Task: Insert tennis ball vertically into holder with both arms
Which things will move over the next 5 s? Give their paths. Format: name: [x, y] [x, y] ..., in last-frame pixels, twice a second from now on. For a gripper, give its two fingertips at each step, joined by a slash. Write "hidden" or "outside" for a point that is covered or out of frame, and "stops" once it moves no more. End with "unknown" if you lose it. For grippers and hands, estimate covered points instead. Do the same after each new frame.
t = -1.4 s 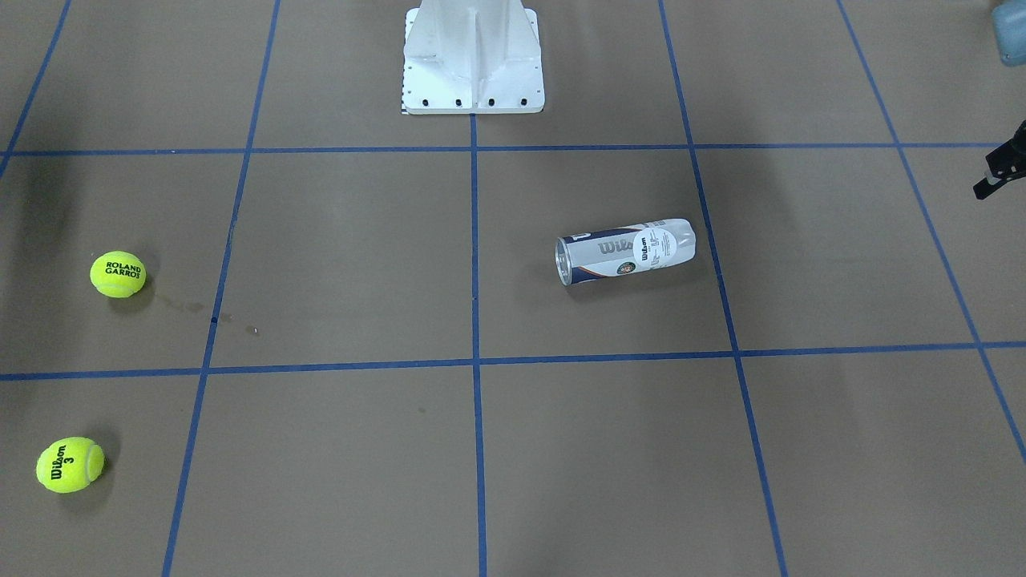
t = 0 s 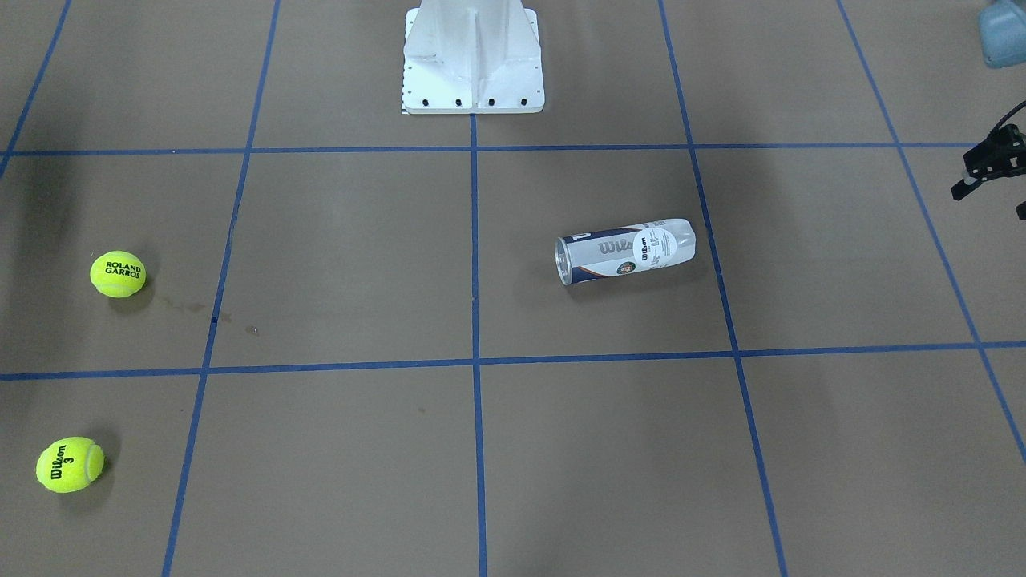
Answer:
robot's left gripper: [962, 230]/[905, 205] [847, 256]/[795, 216] [727, 275]/[680, 228] [653, 268]/[611, 223] [619, 262]/[581, 219] [608, 257]/[573, 214] [595, 255]/[570, 210] [581, 266]/[562, 220] [581, 271]/[564, 225] [576, 274]/[560, 228] [573, 279]/[557, 233]

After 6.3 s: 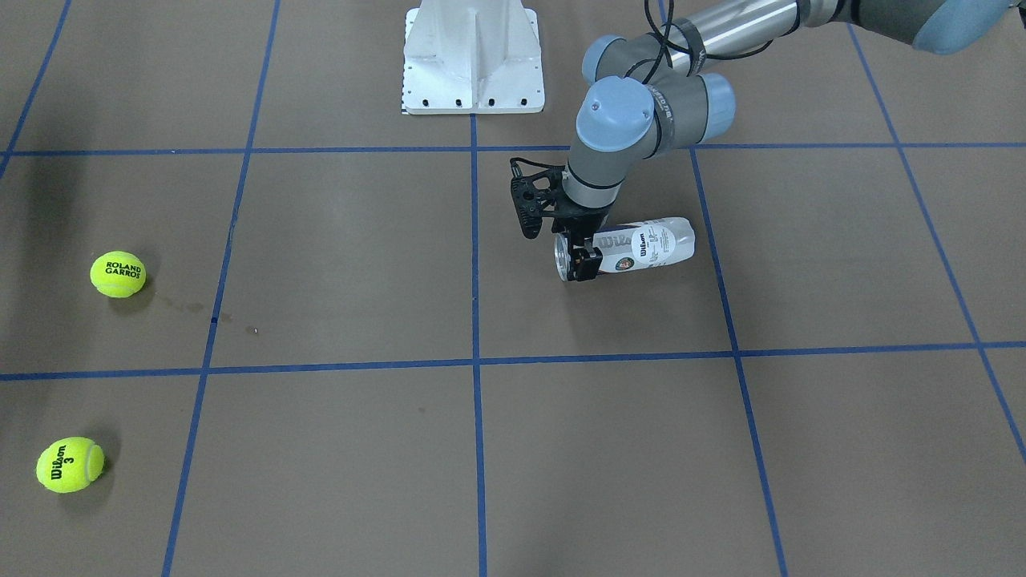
Wilson tennis ball can: [625, 248] [611, 238] [597, 228] [582, 218] [537, 208] [488, 199] [454, 196] [455, 205] stops
robot's left gripper: [573, 277]/[559, 233] [570, 275]/[557, 237] [556, 262]/[544, 223] [525, 236]/[505, 195] [478, 201]/[452, 154] [456, 197]/[427, 145] [452, 193]/[423, 142] [466, 206]/[437, 157] [484, 224]/[456, 177] [475, 210]/[449, 166] [462, 195]/[438, 152]

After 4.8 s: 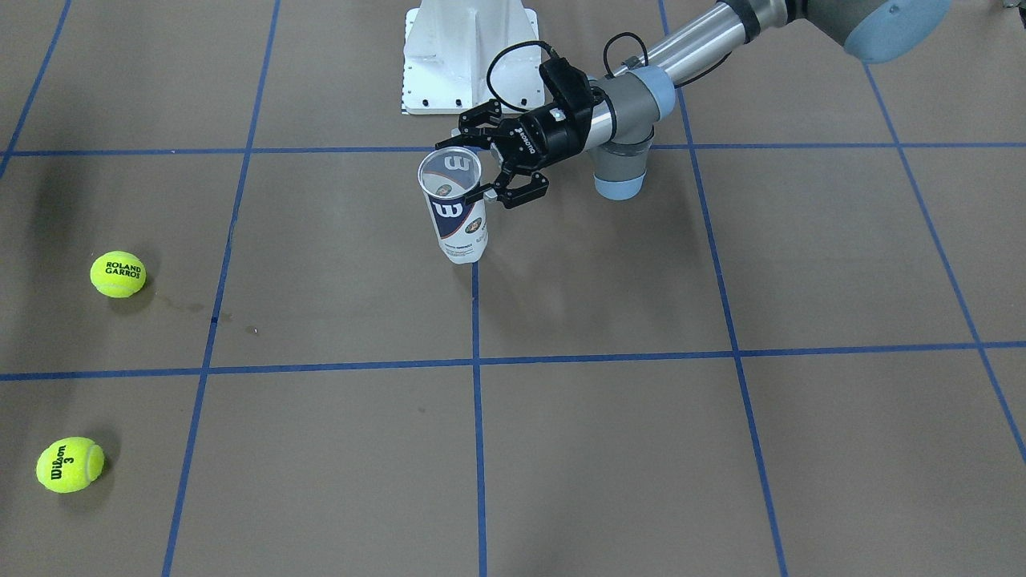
robot's left gripper: [463, 197]/[438, 154] [464, 195]/[440, 152] [464, 198]/[440, 155] [471, 202]/[444, 158] [494, 215]/[459, 164] [495, 214]/[460, 164] [494, 213]/[459, 163] [494, 210]/[459, 160] [489, 202]/[456, 152] [483, 194]/[451, 144] [477, 188]/[446, 139]
robot's right gripper: outside outside outside outside outside outside outside outside outside [8, 270]/outside [9, 269]/outside

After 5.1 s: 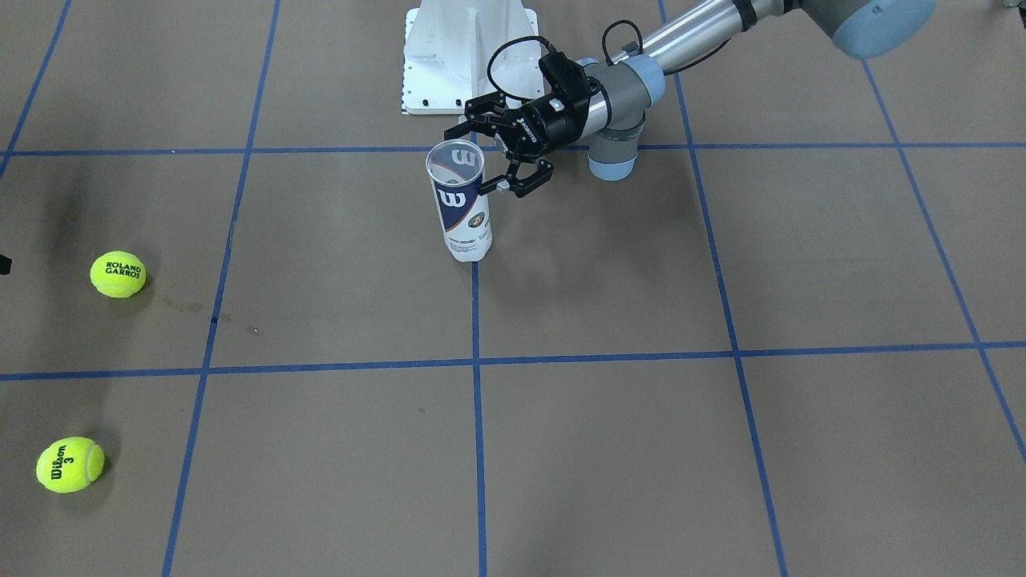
Roland Garros tennis ball: [119, 274] [119, 274] [119, 274] [119, 274] [121, 274] [137, 273] [167, 271] [260, 246] [335, 217] [383, 191] [431, 165]
robot's right gripper: [10, 270]/outside [43, 271]/outside [108, 266]/[50, 279] [134, 262]/[78, 275] [143, 264]/[90, 275] [142, 268]/[105, 275] [172, 265]/[135, 272] [275, 243]/[240, 247] [369, 192]/[333, 196] [448, 144]/[409, 149] [474, 140]/[434, 145]

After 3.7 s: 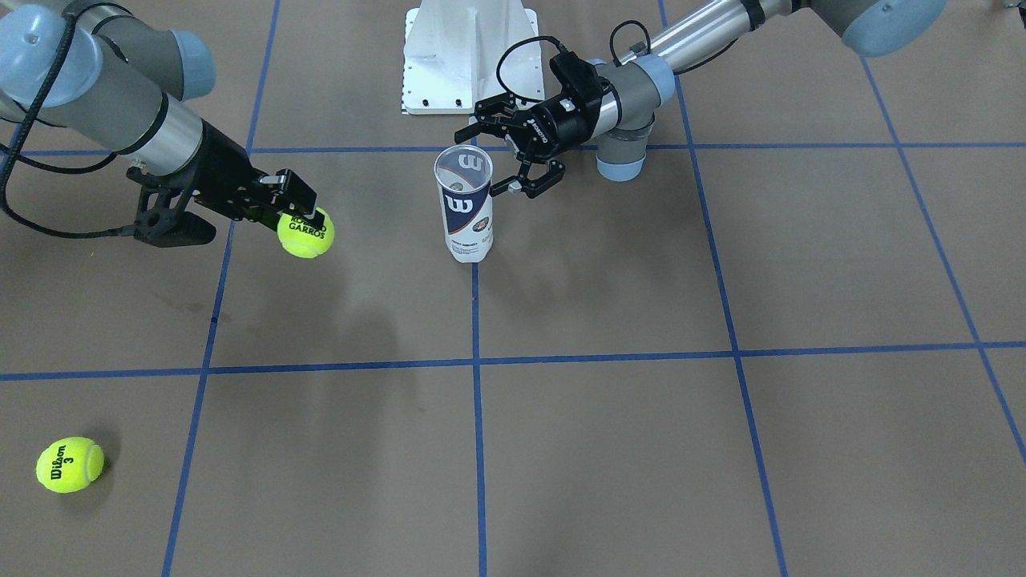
Roland Garros tennis ball: [306, 232] [354, 206] [402, 180] [451, 154] [458, 151] [461, 159] [468, 212] [471, 240] stops
robot's right gripper: [318, 226]/[284, 229] [403, 166]/[365, 171] [466, 140]/[426, 145] [475, 143]/[435, 147] [476, 144]/[437, 148] [478, 143]/[437, 147] [483, 138]/[425, 144] [420, 178]/[362, 180] [232, 303]/[167, 304] [101, 427]/[28, 426] [91, 467]/[17, 465]

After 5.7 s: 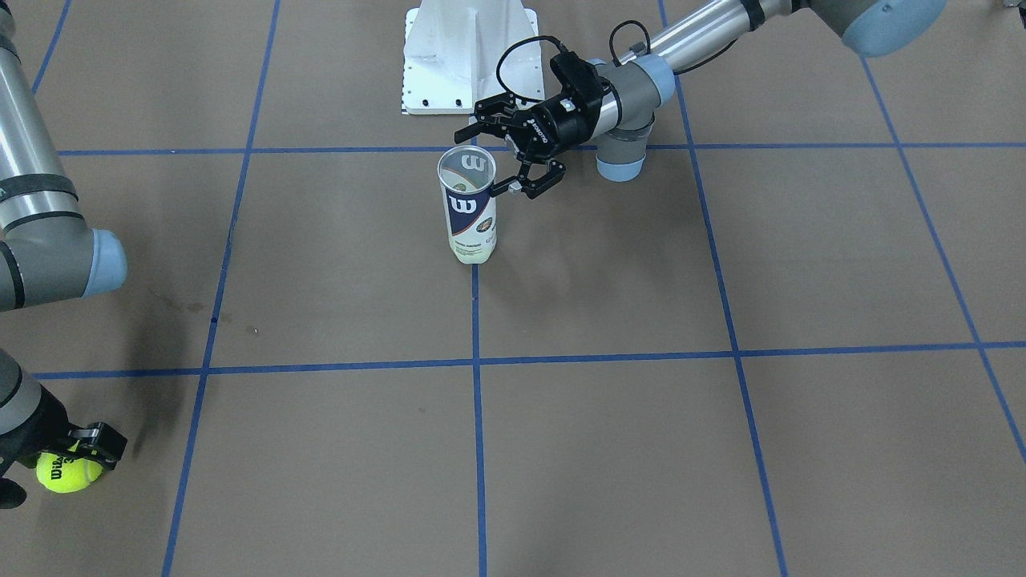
Wilson tennis ball: [71, 465] [110, 429] [150, 394] [263, 298] [376, 202] [441, 149] [446, 148] [451, 148] [455, 157] [460, 186] [465, 215]
robot's left gripper: [489, 190]/[456, 140] [489, 189]/[456, 140] [490, 190]/[457, 141] [488, 190]/[456, 141] [487, 189]/[455, 140] [487, 189]/[454, 140] [487, 189]/[455, 140] [487, 189]/[455, 140] [487, 189]/[455, 140] [488, 189]/[455, 140] [504, 175]/[470, 125]
robot's right gripper: [107, 462]/[38, 460] [89, 472]/[37, 470] [182, 395]/[132, 390] [361, 227]/[318, 220] [451, 164]/[407, 162] [466, 144]/[422, 145] [472, 143]/[428, 144] [480, 145]/[436, 146] [481, 149]/[432, 150] [486, 147]/[424, 148] [461, 155]/[398, 155]

